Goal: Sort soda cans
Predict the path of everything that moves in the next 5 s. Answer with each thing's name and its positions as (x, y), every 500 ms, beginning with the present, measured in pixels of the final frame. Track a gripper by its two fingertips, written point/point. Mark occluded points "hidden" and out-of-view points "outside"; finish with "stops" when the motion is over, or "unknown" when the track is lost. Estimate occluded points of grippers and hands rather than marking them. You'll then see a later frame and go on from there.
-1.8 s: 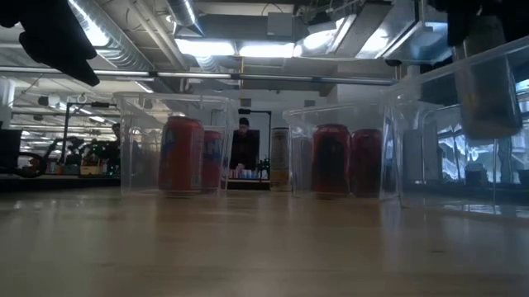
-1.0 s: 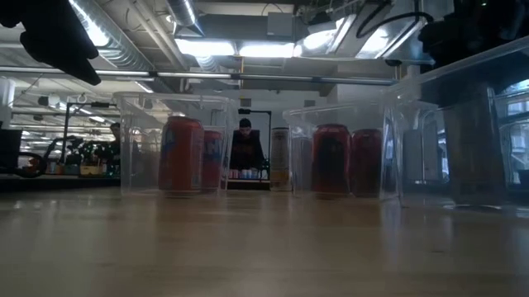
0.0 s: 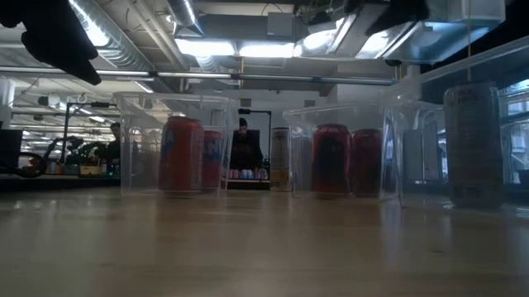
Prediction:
tall silver and yellow can: (281, 159) (281, 159) (281, 159) (281, 159) (281, 159) (284, 146) (297, 78) (385, 25) (427, 34) (440, 67) (440, 113)
robot's left gripper: (101, 82)/(97, 59) (111, 86)/(112, 68) (111, 87)/(114, 67) (111, 87)/(114, 67) (111, 87)/(114, 68) (111, 87)/(113, 68) (111, 87)/(113, 68) (112, 86)/(114, 68) stops
robot's right gripper: (346, 14)/(367, 36) (284, 44)/(306, 58) (269, 101)/(291, 107) (270, 127)/(292, 131) (268, 141)/(290, 145) (271, 139)/(286, 141) (287, 58)/(300, 67) outside/(376, 5) outside/(425, 5) (416, 26)/(430, 42) (418, 80)/(433, 91)

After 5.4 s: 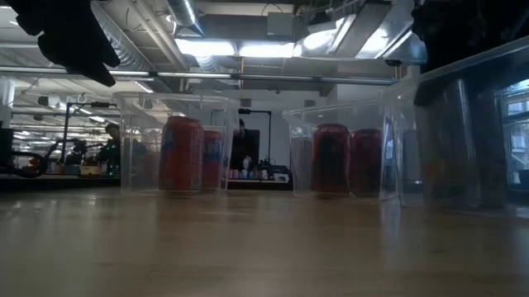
orange Fanta can: (181, 155) (181, 155) (181, 155) (181, 155) (181, 155) (185, 156) (189, 158) stops
red and black can: (331, 160) (331, 160) (331, 160) (331, 160) (331, 160) (331, 160) (331, 160) (331, 160) (331, 160) (326, 160) (311, 159)
red and black can: (366, 163) (366, 163) (366, 163) (366, 163) (366, 163) (366, 163) (366, 163) (366, 163) (366, 163) (358, 163) (337, 163)
clear plastic bin: (175, 144) (175, 144) (175, 144) (175, 144) (175, 144) (179, 146) (185, 149) stops
clear plastic bin: (355, 150) (355, 150) (355, 150) (355, 150) (355, 150) (355, 150) (355, 150) (355, 150) (355, 150) (346, 150) (323, 151)
robot's left gripper: (115, 84)/(119, 66) (115, 84)/(119, 66) (119, 83)/(121, 68) (149, 93)/(146, 86) (160, 119)/(154, 112) (161, 119)/(159, 119) (171, 125)/(170, 125) (173, 128)/(171, 128) (184, 84)/(180, 78) (171, 83)/(167, 75) (172, 82)/(168, 74)
robot's right gripper: (420, 107)/(437, 116) (427, 89)/(448, 106) (388, 10)/(400, 35) (371, 55)/(387, 63) (344, 85)/(360, 88) (338, 78)/(354, 86) (335, 75)/(351, 84) (334, 74)/(351, 84) (322, 84)/(340, 97) (338, 123)/(345, 126) (334, 129)/(334, 128)

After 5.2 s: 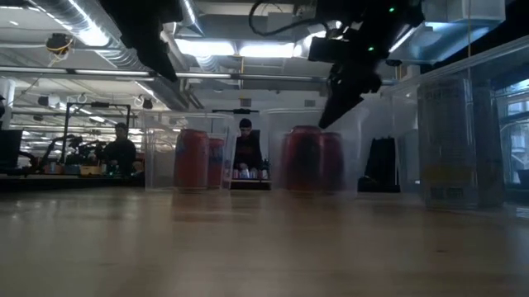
tall silver and yellow can: (448, 143) (448, 143) (448, 143) (448, 143) (448, 143) (448, 143) (448, 143) (440, 142) (426, 142) (415, 141) (414, 141)
red and black can: (305, 159) (280, 161) (271, 161) stops
red and black can: (329, 163) (302, 163) (293, 163) stops
clear plastic bin: (314, 151) (288, 153) (279, 153) stops
clear plastic bin: (465, 136) (465, 136) (465, 136) (465, 136) (465, 136) (465, 136) (465, 136) (462, 132) (459, 126) (456, 120) (456, 120)
robot's left gripper: (175, 81)/(171, 73) (174, 81)/(171, 73) (176, 80)/(173, 72) (176, 80)/(173, 72) (176, 80)/(173, 72) (176, 81)/(174, 72) (174, 77)/(171, 66) (174, 72)/(170, 60) stops
robot's right gripper: (321, 130)/(321, 130) (292, 132)/(292, 132) (282, 134)/(282, 133) (282, 131)/(284, 129) (353, 43)/(355, 51) (426, 22)/(437, 38) (493, 14)/(500, 51) outside (470, 76)/(472, 94) (435, 44)/(436, 65) (481, 18)/(479, 30)

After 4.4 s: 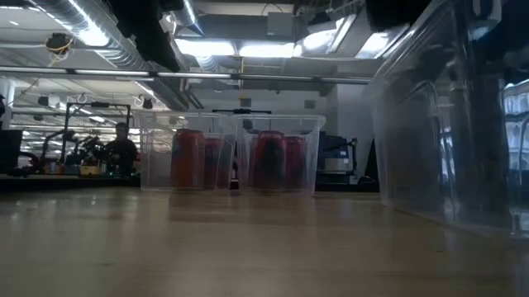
robot's left gripper: (177, 71)/(172, 59) (177, 71)/(172, 59) (177, 71)/(172, 59) (178, 70)/(173, 59) (182, 67)/(178, 55) (186, 67)/(182, 54) stops
robot's right gripper: (429, 77)/(431, 95) (483, 18)/(481, 29) (515, 25)/(495, 50) outside outside outside outside outside outside outside outside

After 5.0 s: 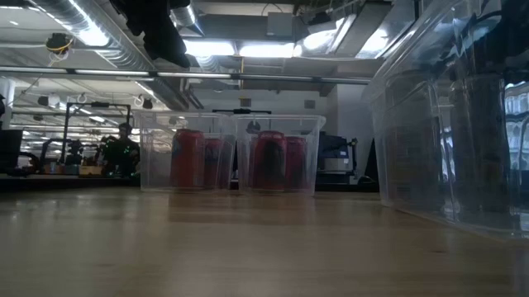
tall silver and yellow can: (414, 141) (414, 141) (408, 141) stops
tall silver and yellow can: hidden hidden hidden hidden (498, 17) (499, 44) (503, 87) (507, 124) (509, 131) (504, 132) (500, 132)
robot's right gripper: outside outside outside outside outside outside/(498, 17) outside/(495, 48) outside/(506, 82) outside/(506, 80) outside/(428, 21) outside

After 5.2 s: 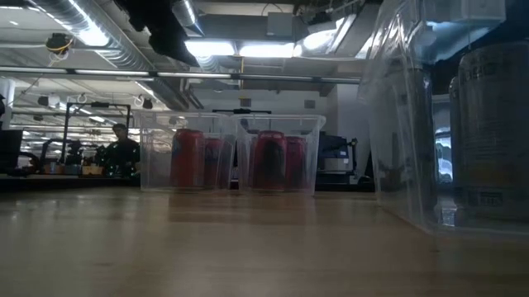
tall silver and yellow can: hidden hidden hidden hidden hidden hidden hidden hidden (212, 17) (262, 16) (345, 15)
robot's left gripper: (194, 63)/(186, 42) (98, 52)/(60, 1) outside outside outside outside outside outside outside outside outside
robot's right gripper: outside (331, 12)/(334, 15) (311, 26)/(322, 27) (302, 25)/(315, 25) (299, 29)/(313, 28) (294, 25)/(309, 26) (297, 25)/(310, 29) outside/(365, 9) outside outside outside

